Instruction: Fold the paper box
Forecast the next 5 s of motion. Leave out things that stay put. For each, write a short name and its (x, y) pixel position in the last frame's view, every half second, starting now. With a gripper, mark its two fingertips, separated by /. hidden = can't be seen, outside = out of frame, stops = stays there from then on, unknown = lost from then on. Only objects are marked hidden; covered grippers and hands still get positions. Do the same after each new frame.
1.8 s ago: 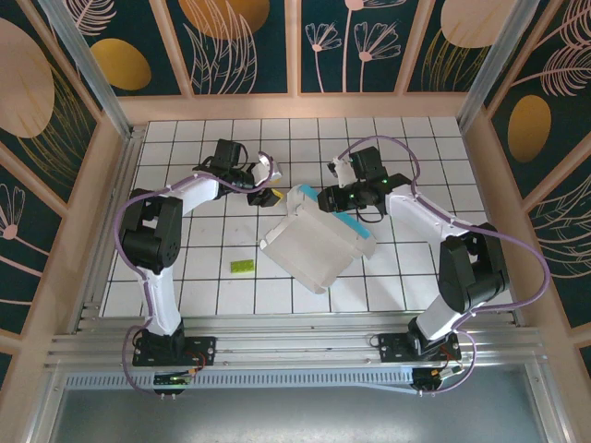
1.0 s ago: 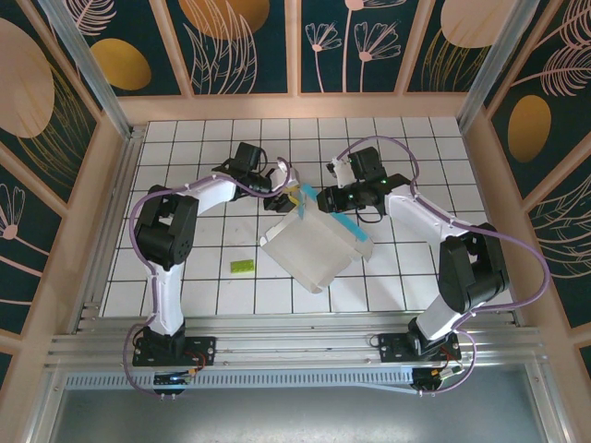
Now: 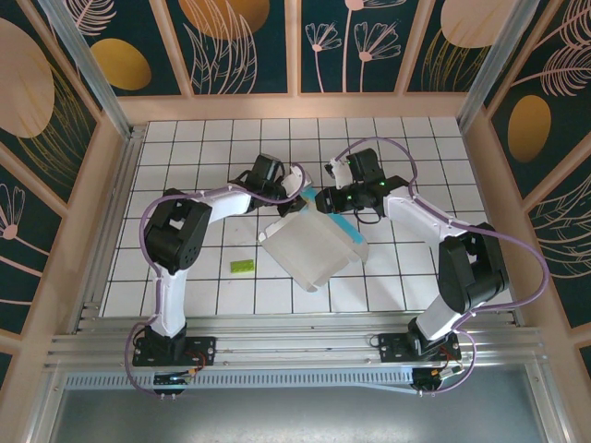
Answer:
blue and white paper box: (313, 236) (311, 235) (309, 234) (308, 232) (308, 232) (309, 230) (318, 233) (318, 233) (318, 233) (321, 238) (325, 243)
robot's left gripper: (303, 198)/(305, 202) (303, 195)/(304, 195) (301, 193)/(304, 196) (300, 187)/(307, 192) (305, 188)/(306, 188) (301, 189)/(303, 190) (289, 184)/(299, 189) (284, 155)/(293, 154) (295, 182)/(303, 180) (296, 190)/(303, 188) (293, 203)/(302, 200)
robot's right gripper: (317, 204)/(325, 202) (317, 203)/(326, 201) (318, 202)/(327, 201) (318, 203)/(327, 201) (318, 202)/(327, 200) (317, 191)/(335, 189) (357, 171)/(376, 184) (359, 208)/(372, 223) (356, 211)/(366, 222) (357, 216)/(363, 223) (360, 207)/(367, 212)

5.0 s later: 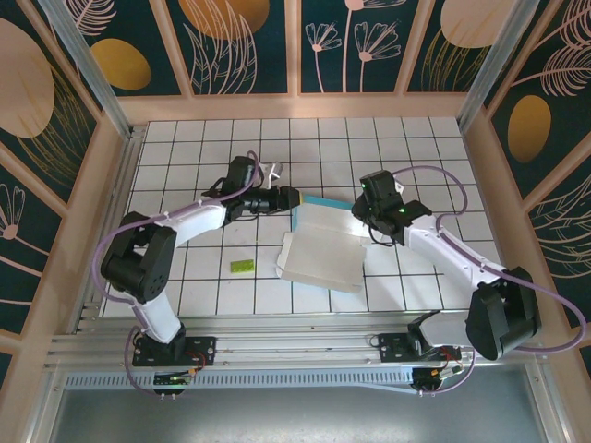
robot's left gripper: (294, 202)/(302, 200) (284, 192)/(294, 188) (287, 208)/(294, 205) stops
robot's right gripper: (360, 207)/(367, 212) (359, 206)/(366, 209) (353, 208)/(361, 212) (352, 212)/(366, 216) (369, 242)/(379, 249) (361, 237)/(369, 242) (359, 234)/(365, 238) (350, 230)/(354, 232) (361, 220)/(373, 224) (382, 214)/(404, 210) (371, 216)/(385, 208)

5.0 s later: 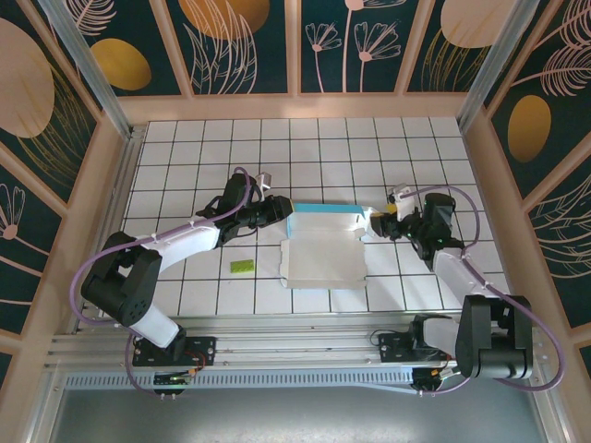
robot's right gripper: (371, 216)/(385, 208) (369, 225)/(378, 220) (367, 221)/(371, 221) (363, 221)/(366, 222) (356, 223)/(361, 225) (356, 225)/(372, 231) (379, 199)/(403, 203) (390, 223)/(408, 213) (373, 229)/(382, 218) (361, 232)/(369, 220) (358, 221)/(364, 214)

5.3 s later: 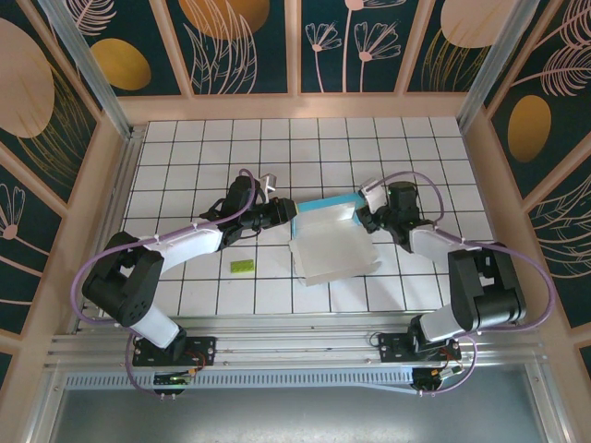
blue and white paper box: (332, 237) (334, 232) (336, 226) (337, 226) (341, 223) (350, 216) (358, 209) (375, 216) (358, 231) (352, 234) (345, 237)
robot's left gripper: (291, 211)/(297, 209) (291, 211)/(297, 209) (290, 211)/(296, 209) (287, 209)/(297, 205) (277, 198)/(290, 194) (271, 193)/(285, 191) (268, 192)/(282, 190) (248, 177)/(261, 175) (244, 191)/(256, 188) (272, 189)/(284, 193) (282, 208)/(295, 230)
robot's right gripper: (358, 210)/(361, 208) (351, 196)/(353, 196) (350, 195)/(351, 194) (347, 199)/(354, 198) (356, 193)/(369, 191) (348, 199)/(359, 196) (348, 183)/(349, 182) (356, 170)/(356, 169) (317, 227)/(312, 216) (350, 224)/(368, 228) (378, 256)/(391, 268)

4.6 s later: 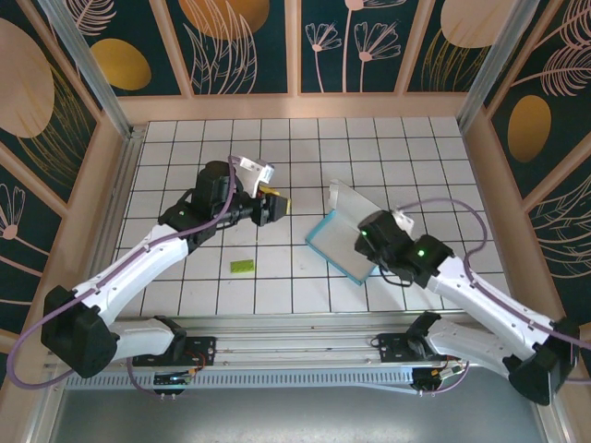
blue and white paper box: (352, 234) (344, 238) (333, 232) (312, 198) stops
robot's left gripper: (279, 195)/(289, 201) (278, 212)/(293, 234) (245, 201)/(273, 212) (221, 197)/(252, 194) (233, 174)/(260, 185) (239, 174)/(261, 187) (253, 175)/(271, 193) (257, 168)/(272, 186) (268, 172)/(281, 185) (273, 174)/(282, 179) (277, 177)/(285, 180)
robot's right gripper: (364, 240)/(381, 249) (376, 253)/(387, 263) (367, 240)/(373, 243) (342, 207)/(349, 211) (376, 160)/(398, 167) (364, 179)/(380, 176) (351, 185)/(365, 173) (343, 190)/(356, 174) (341, 189)/(354, 179) (342, 184)/(354, 179) (341, 183)/(353, 181)

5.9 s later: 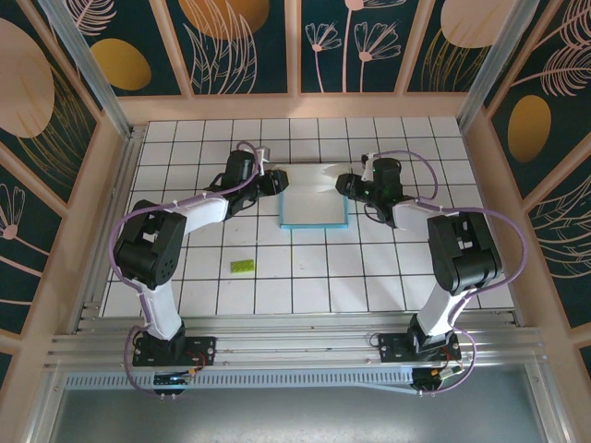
robot's right gripper: (338, 181)/(347, 183) (339, 193)/(348, 195) (347, 189)/(367, 192) (349, 191)/(366, 184) (346, 191)/(357, 186) (346, 190)/(356, 187) (346, 188)/(355, 185) (347, 185)/(354, 185) (345, 186)/(351, 186) (343, 196)/(349, 196) (348, 191)/(366, 190)

